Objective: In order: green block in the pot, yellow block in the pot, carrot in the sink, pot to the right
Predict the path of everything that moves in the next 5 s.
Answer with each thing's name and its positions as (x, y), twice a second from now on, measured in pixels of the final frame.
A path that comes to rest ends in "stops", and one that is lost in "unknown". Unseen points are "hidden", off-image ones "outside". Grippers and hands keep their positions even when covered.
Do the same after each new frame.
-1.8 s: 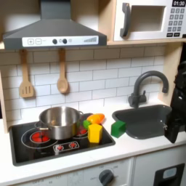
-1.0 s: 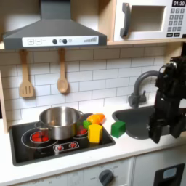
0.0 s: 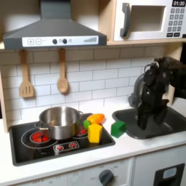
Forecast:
gripper: (149, 122) (139, 121) (130, 121) (127, 120) (123, 121) (121, 122) (122, 121) (119, 122) (118, 124) (121, 123) (121, 123)

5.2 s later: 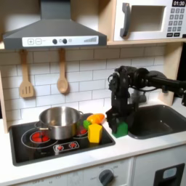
green block: (120, 129) (120, 129) (119, 129) (119, 129) (118, 125) (115, 117) (103, 103) (90, 104) (74, 110) (73, 109) (73, 107)
gripper: (121, 124) (121, 125) (120, 129) (120, 130) (119, 129) (114, 117) (102, 103) (90, 103) (73, 110) (65, 107) (72, 105)

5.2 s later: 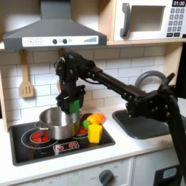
green block: (73, 107) (68, 107) (64, 114) (63, 127) stops
gripper: (72, 106) (65, 106) (65, 109) (67, 105) (79, 103) (89, 108) (94, 112) (98, 117) (101, 123) (101, 124) (101, 128)

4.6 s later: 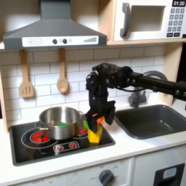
gripper: (101, 124) (101, 129) (101, 129) (99, 128) (99, 130) (98, 131) (96, 133) (99, 137) (102, 136) (103, 135) (101, 132)

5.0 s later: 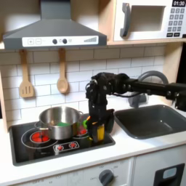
gripper: (101, 132) (101, 131) (98, 132) (99, 131) (99, 131) (96, 131) (96, 132) (97, 132) (96, 135) (96, 135) (97, 131)

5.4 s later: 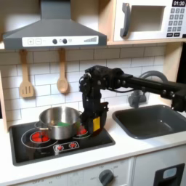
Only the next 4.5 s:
yellow block: (94, 123) (89, 118) (84, 114) (80, 114) (77, 114) (75, 112) (72, 109) (70, 109) (67, 111) (63, 112)
gripper: (95, 125) (91, 118) (84, 114) (81, 115) (78, 115) (75, 112) (72, 109) (71, 109) (67, 113) (64, 113)

